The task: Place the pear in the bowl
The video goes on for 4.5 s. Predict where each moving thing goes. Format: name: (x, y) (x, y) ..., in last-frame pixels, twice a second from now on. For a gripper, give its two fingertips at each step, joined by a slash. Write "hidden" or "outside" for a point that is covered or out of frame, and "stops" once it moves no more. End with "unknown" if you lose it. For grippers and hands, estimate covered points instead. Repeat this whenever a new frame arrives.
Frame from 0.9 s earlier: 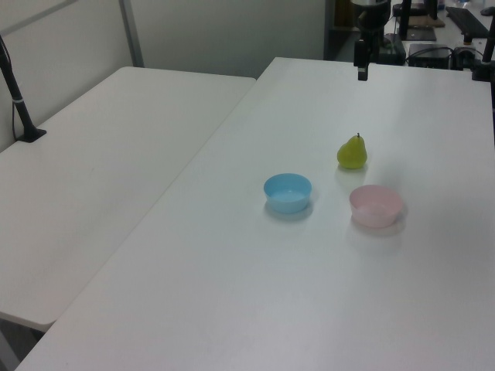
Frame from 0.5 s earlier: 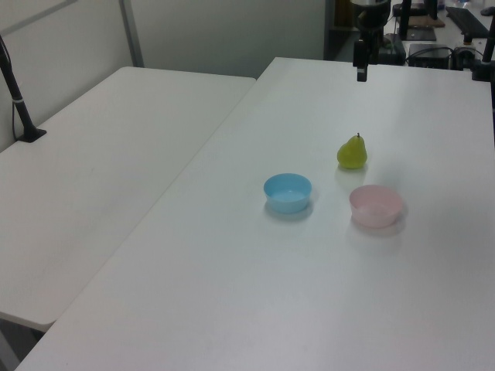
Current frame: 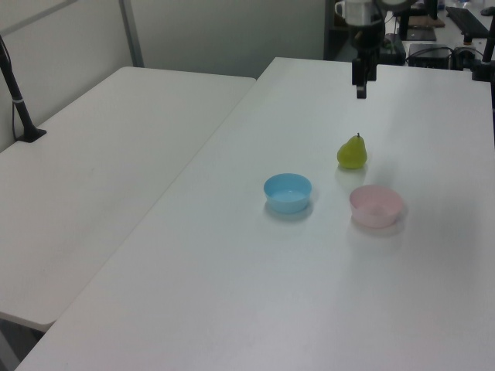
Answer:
green pear: (353, 154) (353, 154) (353, 154) (352, 154) (351, 139) (357, 138) (367, 169) (374, 194) (376, 200) (376, 200)
black robot gripper: (361, 97)/(370, 80) (360, 129)/(368, 109) (354, 156)/(359, 136) (353, 161)/(356, 144) (352, 147)/(354, 132) (359, 147)/(360, 131) (371, 178)/(370, 161) (376, 201)/(375, 183) (368, 188)/(368, 163) (351, 110)/(358, 91)

